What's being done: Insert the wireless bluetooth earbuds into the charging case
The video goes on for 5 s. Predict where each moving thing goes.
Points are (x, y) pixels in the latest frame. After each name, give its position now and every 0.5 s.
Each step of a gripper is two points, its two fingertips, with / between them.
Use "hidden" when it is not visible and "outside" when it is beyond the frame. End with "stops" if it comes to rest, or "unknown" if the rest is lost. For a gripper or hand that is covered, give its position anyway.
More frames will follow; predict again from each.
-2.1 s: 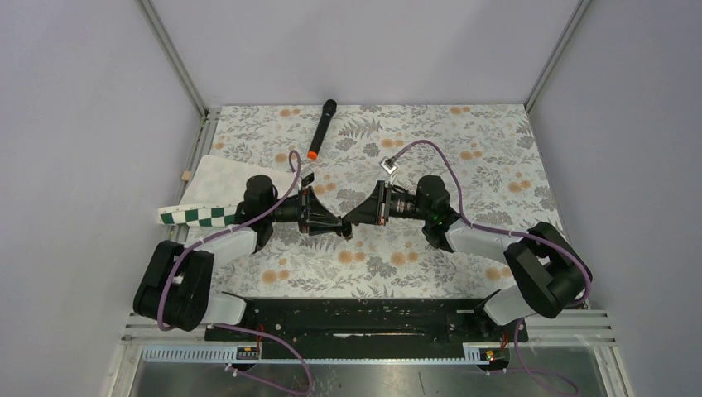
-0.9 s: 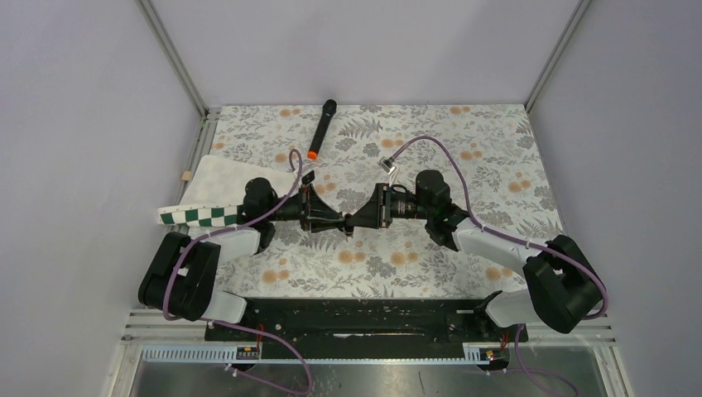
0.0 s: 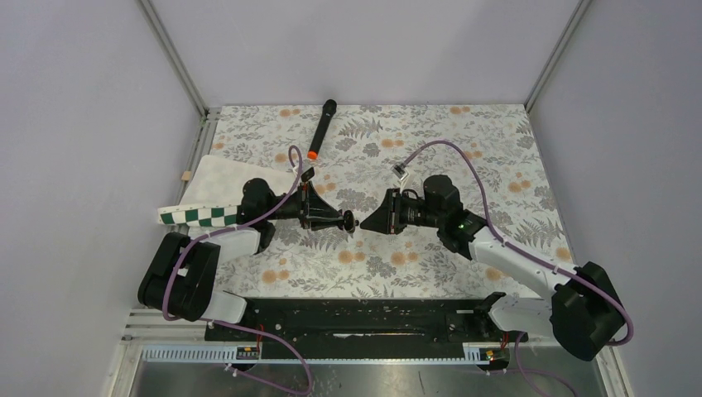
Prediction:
robot's right gripper: (360, 225)/(362, 224) (350, 229)/(351, 229) (345, 226)/(345, 226) (346, 223)/(346, 223) (347, 221)/(347, 221) (350, 219)/(350, 219) (346, 221)/(346, 221) (345, 220)/(345, 220) (350, 216)/(350, 216) (341, 205)/(341, 205) (342, 208)/(342, 208)

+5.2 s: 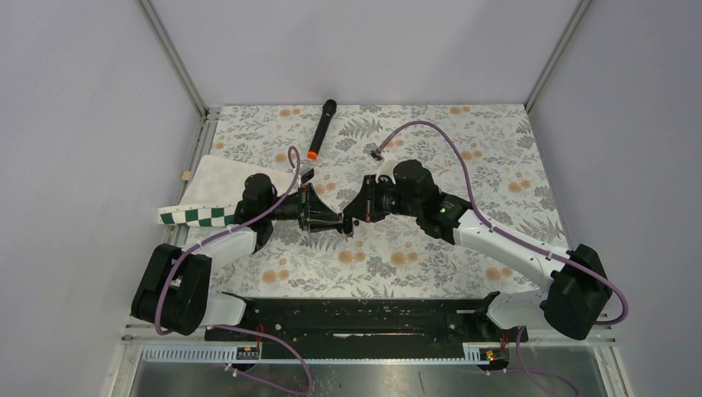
black charging case: (347, 224) (348, 224) (351, 225) (352, 229) (352, 235) (353, 234) (353, 234) (349, 233) (335, 229) (327, 230) (324, 230)
robot's left gripper: (343, 223)/(343, 220) (343, 222)/(343, 219) (347, 224)/(348, 222) (346, 229)/(348, 227) (349, 237)/(353, 234) (351, 234)/(354, 232) (351, 235)/(354, 232) (348, 237)/(351, 234) (334, 228)/(337, 225) (322, 229)/(325, 226) (321, 229)/(324, 226)
robot's right gripper: (344, 211)/(344, 211) (346, 212)/(346, 212) (363, 196)/(369, 195) (369, 222)/(379, 219) (365, 232)/(378, 229) (355, 237)/(367, 234) (358, 229)/(371, 226) (367, 230)/(380, 228) (370, 244)/(382, 240) (355, 222)/(364, 222) (354, 221)/(363, 224)

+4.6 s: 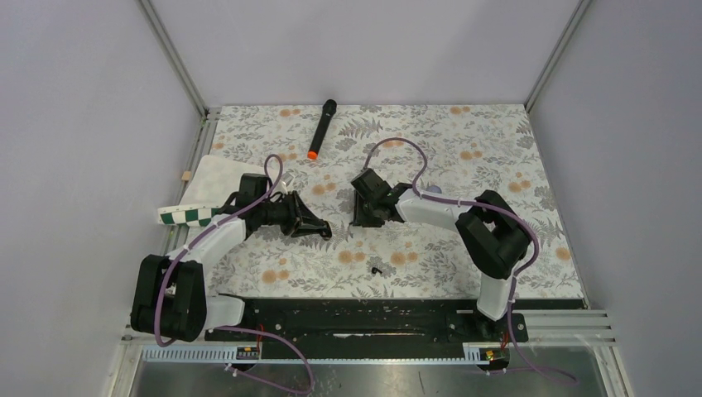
black charging case: (326, 230) (324, 230) (330, 232) (338, 235) (344, 235) (348, 229) stops
black earbud: (354, 223) (354, 223) (359, 221) (364, 220) (370, 219) (367, 221) (357, 222) (354, 224) hidden hidden hidden
robot's left gripper: (322, 229)/(325, 226) (321, 229)/(323, 226) (319, 230)/(322, 226) (327, 237)/(330, 234) (342, 232)/(344, 229) (344, 229)/(346, 226) stops
robot's right gripper: (355, 224)/(363, 224) (353, 221)/(362, 224) (356, 220)/(359, 221) (362, 216)/(366, 217) (377, 219)/(381, 217) (371, 217)/(374, 215) (359, 220)/(361, 216) (354, 227)/(356, 223) (352, 226)/(354, 223) (353, 226)/(355, 222) (351, 231)/(355, 223)

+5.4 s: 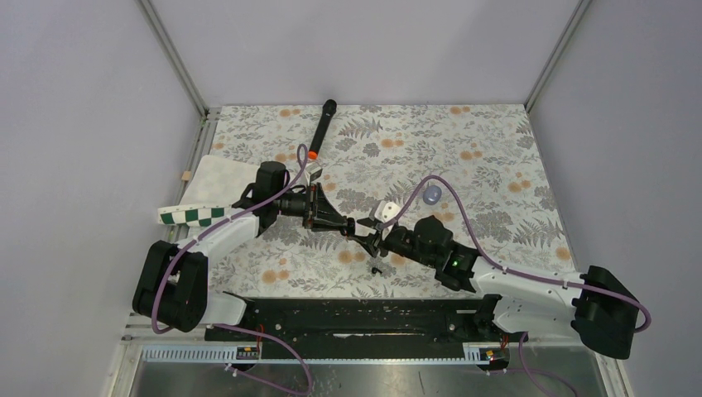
robot's left gripper: (346, 226)/(347, 223) (346, 226)/(347, 223) (345, 226)/(347, 223) (345, 226)/(347, 223) (345, 226)/(347, 223) (343, 232)/(345, 229) (342, 232)/(344, 229) (340, 230)/(342, 227) (336, 229)/(338, 226) stops
robot's right gripper: (350, 234)/(357, 221) (352, 219)/(358, 212) (353, 217)/(353, 217) (350, 220)/(350, 220) (354, 220)/(354, 220) (377, 221)/(385, 218) (388, 271)/(395, 265) (370, 271)/(380, 264) stops

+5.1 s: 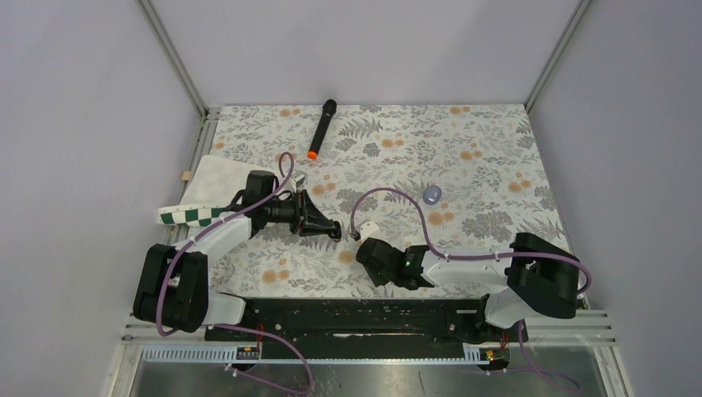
black charging case: (336, 230) (334, 230) (333, 231) (335, 236) (335, 239) (334, 239) (332, 238) (334, 238) (343, 239) (350, 237) (351, 235)
black earbud: hidden hidden hidden hidden (365, 271) hidden hidden hidden hidden (357, 234) (353, 229)
robot's left gripper: (332, 229)/(334, 226) (332, 229)/(333, 226) (330, 236)/(332, 233) (334, 240)/(336, 238) (333, 239)/(336, 236) (330, 237)/(333, 235) (329, 237)/(332, 234) (329, 238)/(331, 235) (341, 245)/(343, 243) (347, 236)/(349, 233) (348, 235)/(349, 232)
robot's right gripper: (372, 273)/(378, 269) (370, 271)/(373, 269) (368, 252)/(368, 252) (367, 245)/(371, 243) (372, 274)/(383, 271) (361, 271)/(372, 268) (360, 270)/(366, 268) (362, 267)/(365, 266) (371, 232)/(374, 231) (355, 230)/(357, 229) (352, 225)/(354, 225)

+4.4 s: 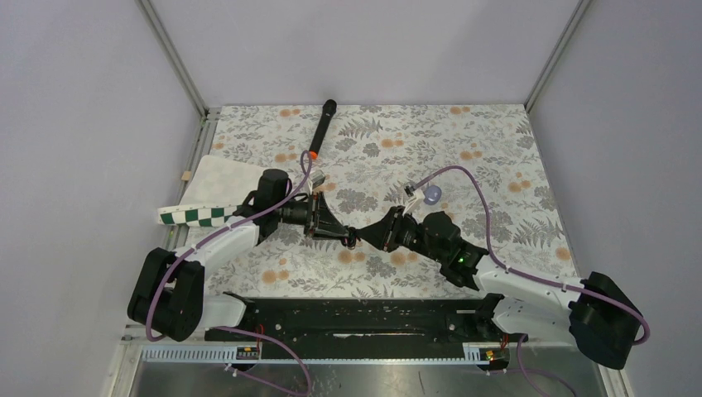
black charging case: (350, 237) (351, 235) (352, 233) (355, 229) (355, 226) (355, 226) (356, 225) (356, 224) (350, 222) (340, 224) (336, 226)
black earbud: (358, 235) (353, 230) (350, 225) (355, 221) (355, 217) (354, 216) hidden (375, 282) (379, 284) hidden hidden
robot's left gripper: (347, 236)/(349, 234) (347, 236)/(349, 233) (349, 232)/(350, 229) (352, 226)/(352, 223) (352, 223)/(351, 220) (352, 223)/(351, 220) (352, 223)/(351, 220) (351, 221)/(350, 218) (345, 222)/(345, 218) (335, 223)/(337, 219) (332, 225)/(334, 221)
robot's right gripper: (358, 231)/(360, 230) (353, 226)/(355, 225) (352, 222)/(354, 221) (357, 219)/(358, 217) (357, 214)/(359, 213) (357, 213)/(358, 212) (358, 218)/(363, 212) (363, 220)/(374, 214) (388, 247)/(400, 244) (376, 281)/(387, 271) (375, 287)/(382, 278)

